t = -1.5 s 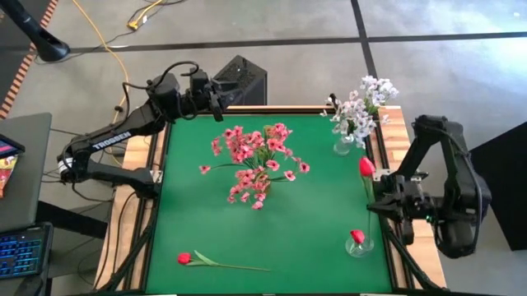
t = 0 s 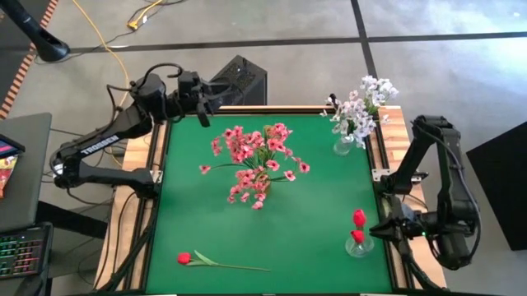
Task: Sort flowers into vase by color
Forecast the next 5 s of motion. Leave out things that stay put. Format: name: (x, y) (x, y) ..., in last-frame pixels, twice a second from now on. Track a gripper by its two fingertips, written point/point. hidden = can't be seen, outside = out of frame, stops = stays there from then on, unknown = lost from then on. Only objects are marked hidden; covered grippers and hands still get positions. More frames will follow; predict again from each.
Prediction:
robot's left gripper: (230, 86)/(232, 93) (223, 127)/(226, 134) (199, 127)/(205, 135) (193, 153)/(196, 161) (194, 167)/(195, 176) (198, 167)/(199, 176) (193, 199)/(190, 209) (210, 235)/(205, 246) (226, 259)/(223, 270) (221, 260)/(219, 268) (215, 268)/(215, 268)
robot's right gripper: (370, 234)/(369, 231) (375, 231)/(375, 228) (374, 224)/(373, 221) (371, 221)/(370, 218) (371, 221)/(370, 218) (371, 221)/(370, 217) (370, 220)/(370, 217) (368, 219)/(368, 215) (374, 229)/(373, 225) stops

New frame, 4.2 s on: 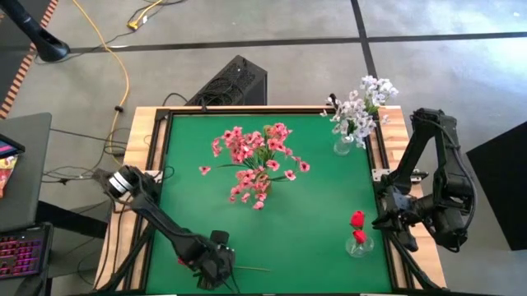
red tulip with green stem: (219, 262) (220, 263) (224, 259) (240, 242) (255, 229) (261, 217) (266, 205) (269, 198) (269, 199) (275, 199) (307, 186)
robot's left gripper: (223, 259)/(221, 270) (217, 265)/(217, 267) (222, 262)/(222, 262) (239, 247)/(239, 247) (269, 214)/(269, 214) (274, 195)/(274, 195) (275, 192)/(275, 192) (275, 193)/(275, 193) (275, 194)/(275, 194) (274, 197)/(274, 197) (263, 167)/(261, 173)
robot's right gripper: (374, 229)/(373, 225) (374, 228)/(373, 224) (370, 225)/(370, 222) (365, 213)/(364, 208) (366, 177)/(366, 171) (319, 185)/(321, 182) (287, 188)/(289, 182) (281, 183)/(282, 178) (279, 180)/(279, 176) (277, 180)/(277, 179) (289, 191)/(289, 191)

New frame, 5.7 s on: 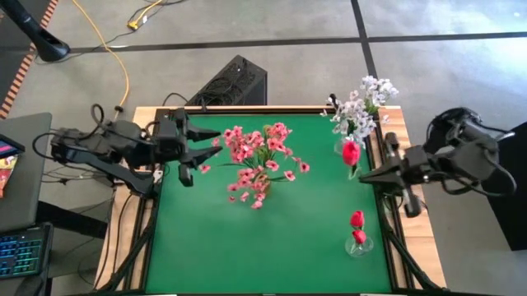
red tulip with green stem: (352, 169) (372, 190) (390, 222) (383, 231) (376, 239) (372, 242) (368, 244) (366, 245) (368, 241) (366, 238) (366, 236)
robot's right gripper: (359, 180)/(359, 179) (381, 207)/(381, 206) (386, 229)/(386, 228) (376, 233)/(376, 233) (375, 244)/(375, 244) (371, 250)/(370, 248) (370, 247)/(370, 244) (370, 249)/(369, 246) (372, 246)/(371, 243) (378, 249)/(374, 239) (385, 239)/(383, 232)

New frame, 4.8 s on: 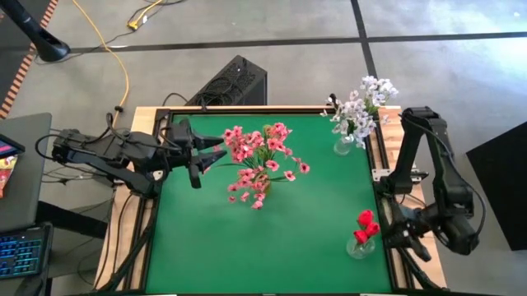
robot's left gripper: (224, 140)/(227, 150) (223, 145)/(225, 156) (211, 141)/(213, 153) (202, 134)/(203, 143) (184, 133)/(185, 138) (186, 146)/(187, 149) (194, 158)/(194, 159) (204, 168)/(204, 168) stops
robot's right gripper: (385, 248)/(382, 239) (371, 216)/(371, 214) (349, 182)/(349, 182) (345, 176)/(345, 176) (330, 177)/(330, 177) (320, 168)/(320, 168) (318, 171)/(318, 171) (322, 170)/(322, 170) (325, 168)/(325, 168) (324, 173)/(324, 171) (324, 173)/(324, 171)

